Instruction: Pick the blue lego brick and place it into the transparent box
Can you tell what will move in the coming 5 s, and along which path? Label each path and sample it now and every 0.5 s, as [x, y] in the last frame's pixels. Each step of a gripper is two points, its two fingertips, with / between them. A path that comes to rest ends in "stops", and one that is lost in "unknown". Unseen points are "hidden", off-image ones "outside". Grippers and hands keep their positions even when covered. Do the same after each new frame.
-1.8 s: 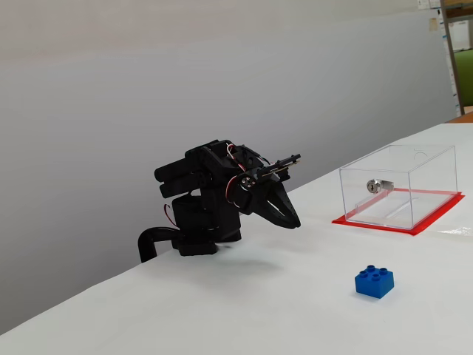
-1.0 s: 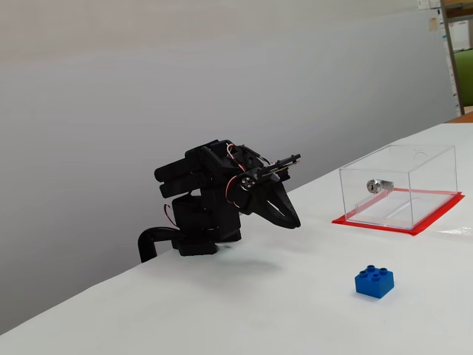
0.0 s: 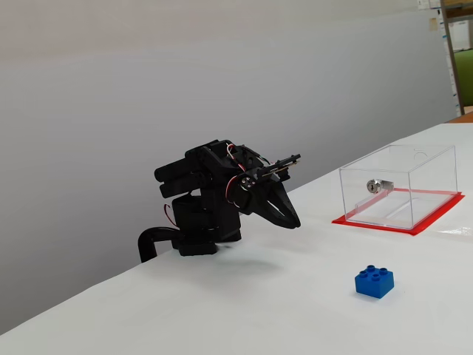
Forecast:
black robot gripper: [294, 227]/[299, 225] [294, 227]/[299, 225] [294, 227]/[299, 225] [294, 227]/[299, 225] [294, 227]/[299, 225] [294, 227]/[299, 225] [293, 220]/[298, 217] [293, 190]/[299, 188] [302, 151]/[307, 149] [325, 140]/[331, 138] [352, 154]/[358, 152]

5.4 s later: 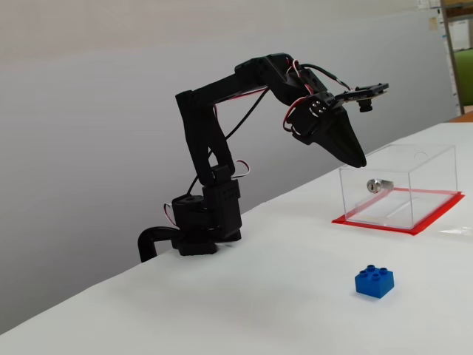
blue lego brick: [375, 282] [375, 282] [375, 282] [375, 282] [375, 282] [375, 282] [375, 282] [375, 282] [376, 281] [378, 280] [385, 267]
black robot gripper: [359, 166]/[365, 164] [346, 174]/[353, 172] [327, 200]/[345, 193] [309, 226]/[338, 214] [320, 241]/[357, 225] [344, 260]/[379, 243] [347, 277]/[379, 259] [352, 292]/[381, 272] [363, 295]/[384, 275] [369, 294]/[384, 276] [376, 281]/[389, 263]

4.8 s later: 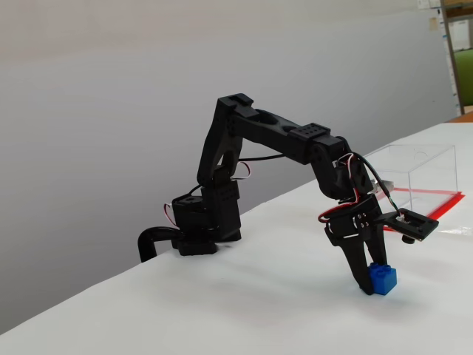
blue lego brick: [379, 279] [387, 225] [385, 150] [356, 86] [362, 80] [387, 88] [399, 103] [403, 136] [406, 169] [417, 190] [423, 189]
black robot gripper: [370, 294]/[384, 275] [379, 238]/[392, 221] [380, 163]/[390, 147] [354, 93]/[360, 83] [364, 87]/[365, 79] [394, 94]/[389, 90] [407, 102]/[399, 99] [410, 110]/[399, 108] [413, 119]/[398, 117] [415, 121]/[399, 121] [415, 122]/[400, 121]

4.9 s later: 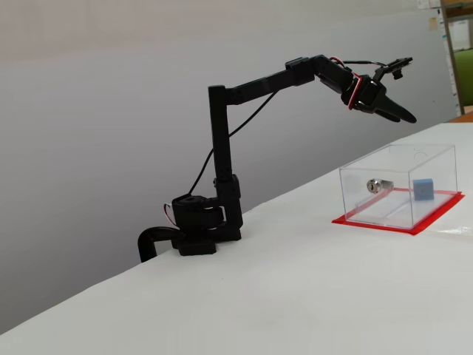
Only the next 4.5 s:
black robot gripper: [415, 121]/[399, 121] [414, 124]/[401, 121] [383, 125]/[376, 123] [353, 126]/[351, 124] [322, 127]/[327, 125] [296, 163]/[302, 161] [294, 207]/[300, 205] [297, 219]/[303, 217] [294, 225]/[300, 223] [293, 228]/[299, 226]

